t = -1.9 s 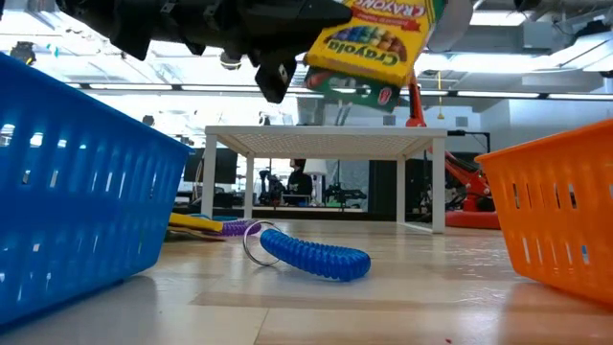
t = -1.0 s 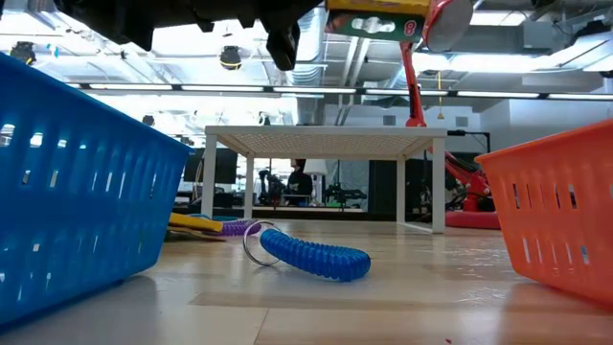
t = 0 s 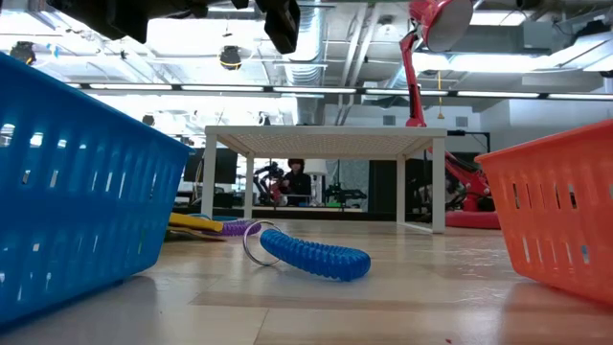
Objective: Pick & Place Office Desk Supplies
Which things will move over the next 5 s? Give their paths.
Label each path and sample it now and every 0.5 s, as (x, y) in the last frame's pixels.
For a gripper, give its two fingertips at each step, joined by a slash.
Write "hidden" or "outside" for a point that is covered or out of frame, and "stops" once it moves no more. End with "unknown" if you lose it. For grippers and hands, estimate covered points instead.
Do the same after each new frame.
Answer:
yellow Crayola crayon box: (375, 1) (377, 1) (379, 2) hidden (550, 34) hidden hidden hidden hidden hidden hidden
robot's left gripper: outside outside outside outside outside (211, 2)/outside outside stops
robot's right gripper: outside outside outside outside (518, 24)/(518, 29) outside outside stops

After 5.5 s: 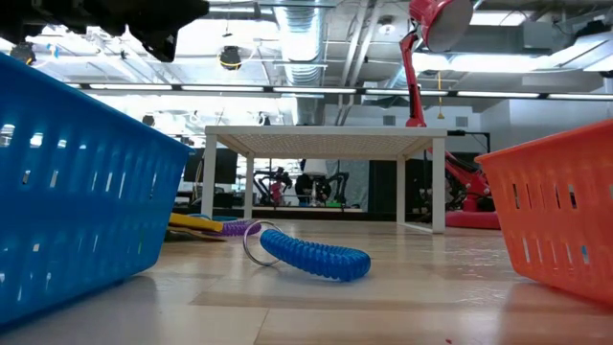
yellow Crayola crayon box: (186, 225) (186, 225) (186, 225) (186, 225) (186, 225) (188, 218) (197, 173) (207, 92) (216, 27) hidden hidden
blue plastic basket: (75, 192) (75, 192) (75, 192) (75, 192) (75, 192) (75, 192) (77, 192) (83, 192) (88, 193) stops
robot's left gripper: (206, 5)/outside (188, 100)/(174, 92) (165, 148)/(149, 159) (96, 179)/(56, 205) (133, 195)/(107, 226) (157, 205)/(136, 231) (160, 213)/(158, 216) (185, 173)/(184, 176) (196, 46)/(193, 46) outside outside

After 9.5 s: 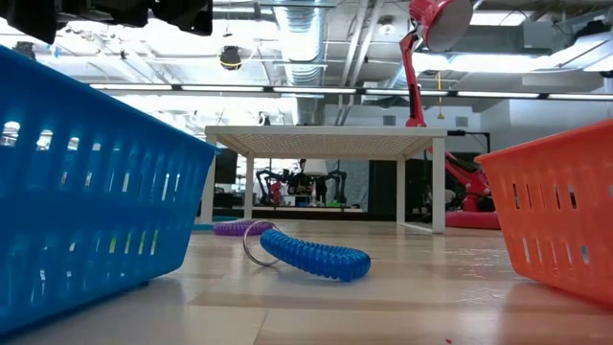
robot's left gripper: outside outside (170, 120)/(131, 116) (113, 128)/(86, 117) (69, 196)/(46, 201) (76, 191)/(47, 196) (134, 154)/(128, 156) (71, 184)/(48, 183) (73, 231)/(48, 236) (79, 233)/(76, 234) (104, 202)/(102, 202)

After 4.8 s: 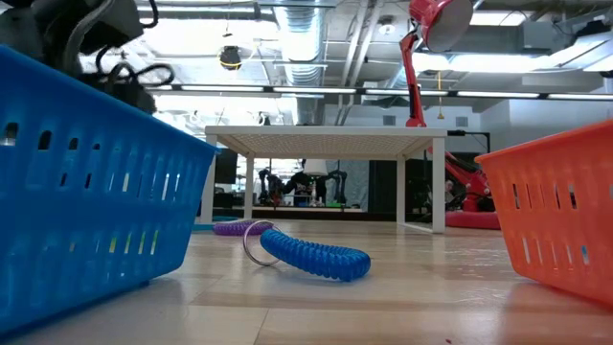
red and black self-inking stamp: hidden (102, 55) (111, 11) hidden hidden hidden hidden hidden hidden hidden (550, 6)
robot's left gripper: (96, 225)/(94, 225) (100, 145)/(97, 145) outside outside outside outside outside outside outside outside (180, 48)/(151, 37)

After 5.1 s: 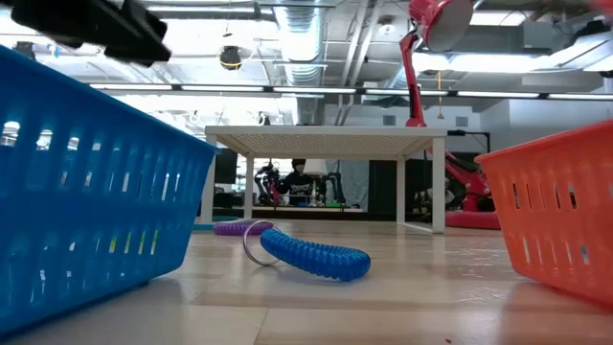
robot's left gripper: (169, 59)/(143, 49) (157, 100)/(136, 93) (159, 96)/(137, 89) (159, 97)/(137, 89) (161, 89)/(140, 80) (168, 70)/(146, 60) stops

